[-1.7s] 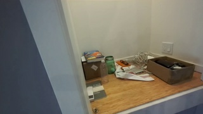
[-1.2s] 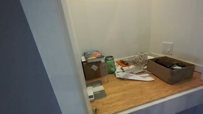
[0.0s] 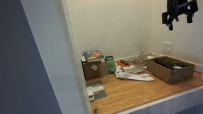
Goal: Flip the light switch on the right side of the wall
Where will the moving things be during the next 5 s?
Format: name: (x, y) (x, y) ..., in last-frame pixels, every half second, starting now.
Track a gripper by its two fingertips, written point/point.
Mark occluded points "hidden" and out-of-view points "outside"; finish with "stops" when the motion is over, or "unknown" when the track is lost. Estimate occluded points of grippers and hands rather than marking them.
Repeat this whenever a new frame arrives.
gripper: (190, 23)/(172, 30) (179, 26)/(165, 34) (177, 31)/(164, 38) (177, 32)/(164, 40) (177, 33)/(164, 40) (172, 37)/(162, 42) (169, 45)/(165, 47) (167, 48)/(167, 48) (169, 50)/(168, 50) (169, 50)/(169, 50) (171, 51)/(171, 51)

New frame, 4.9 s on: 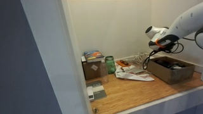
gripper: (171, 51)/(171, 51) (172, 51)/(172, 51) (174, 50)/(174, 50) (174, 50)/(174, 50) (174, 50)/(174, 50) (171, 50)/(171, 50) (168, 50)/(168, 50) (167, 50)/(167, 50) (168, 50)/(168, 50) (165, 46)/(165, 46) (158, 41)/(155, 41)

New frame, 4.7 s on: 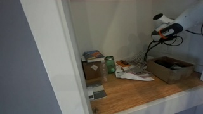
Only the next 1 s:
gripper: (162, 43)/(162, 43) (154, 39)/(149, 40) (150, 38)/(142, 39)

